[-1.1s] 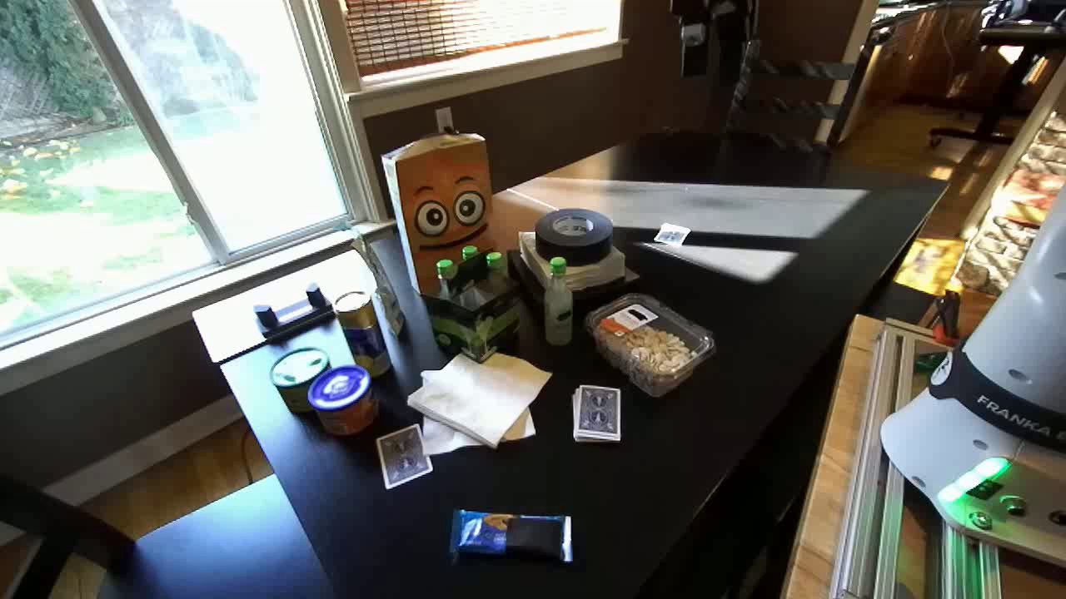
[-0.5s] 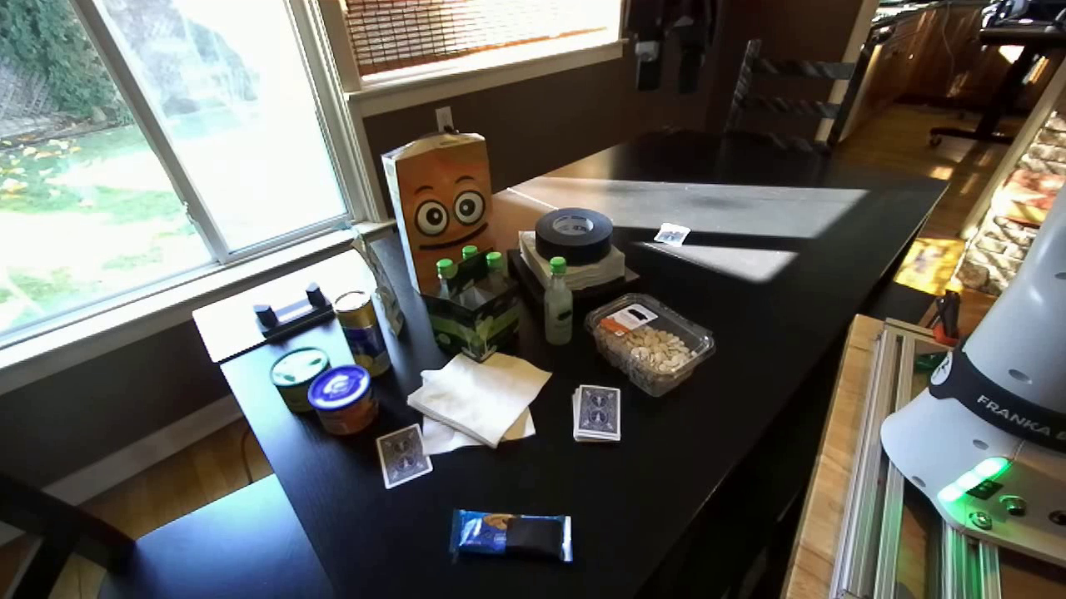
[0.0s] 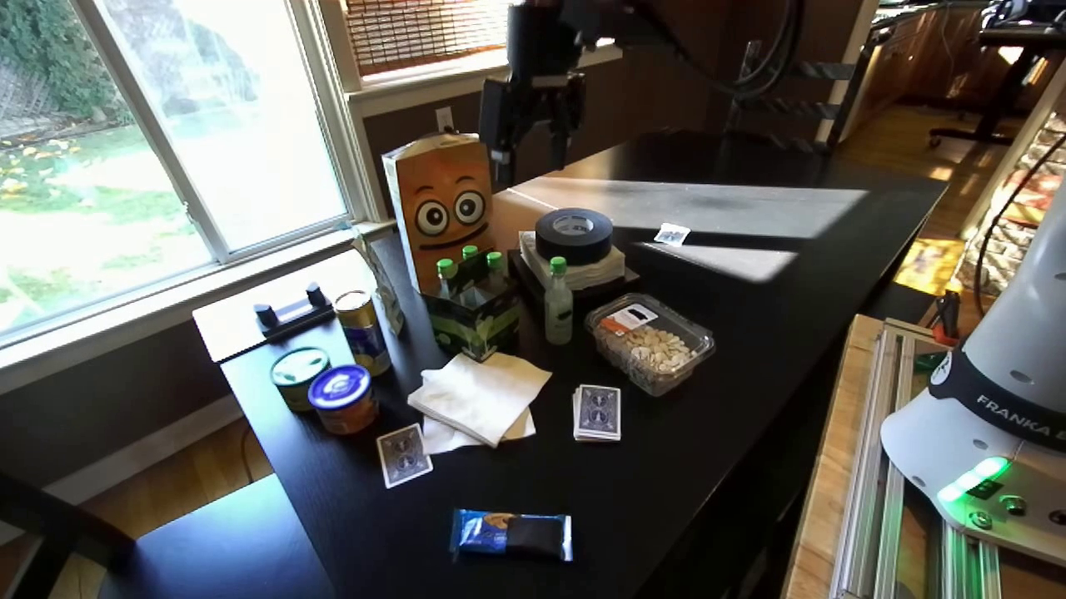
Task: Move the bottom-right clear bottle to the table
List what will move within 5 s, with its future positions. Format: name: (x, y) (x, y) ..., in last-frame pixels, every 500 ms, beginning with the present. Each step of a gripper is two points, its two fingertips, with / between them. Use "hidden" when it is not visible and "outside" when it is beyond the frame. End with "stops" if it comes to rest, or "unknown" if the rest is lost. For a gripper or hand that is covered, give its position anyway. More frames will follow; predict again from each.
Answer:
clear bottle with green cap: (498, 296) (498, 296) (498, 296) (498, 296) (498, 296) (498, 296) (498, 296) (498, 296) (497, 279) (495, 236) (493, 193)
gripper: (556, 167)/(510, 182) (540, 200)/(499, 223) (530, 225)/(492, 248) (515, 257)/(481, 280) (512, 253)/(479, 270) (517, 254)/(486, 270) (513, 261)/(489, 275) (508, 271)/(490, 281) (502, 271)/(491, 278) (491, 204)/(479, 210) (505, 152)/(492, 157)

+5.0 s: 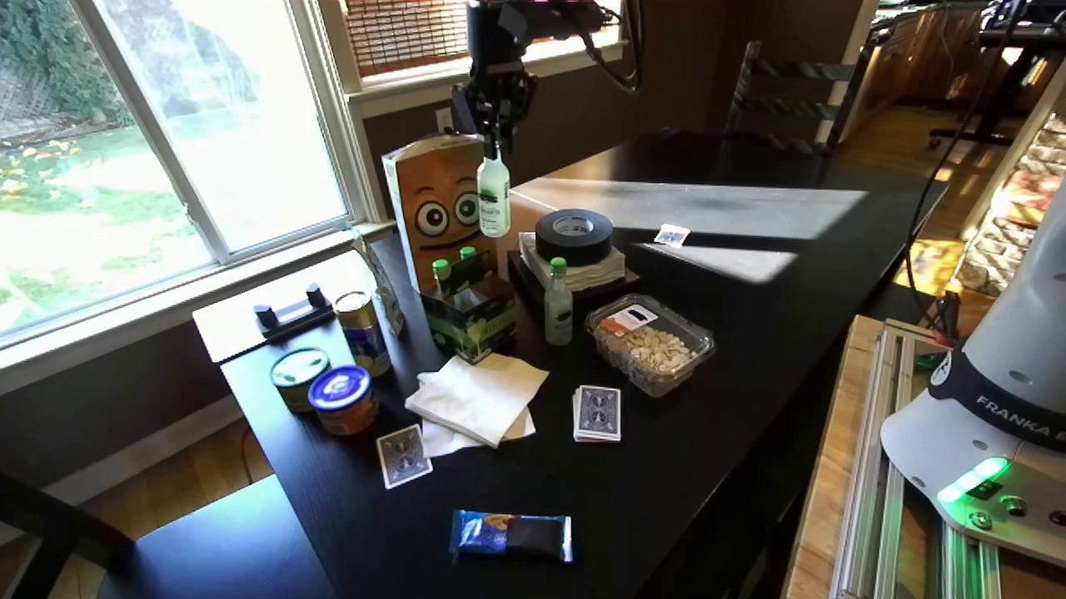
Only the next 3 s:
clear bottle with green cap: (493, 193) (512, 226) (524, 255) (526, 278) (529, 293) stops
gripper: (505, 152)/(492, 157) (527, 187)/(514, 191) (534, 229)/(522, 233) (535, 255)/(522, 259) (537, 268)/(524, 273) (543, 257)/(512, 270) (530, 217)/(485, 231)

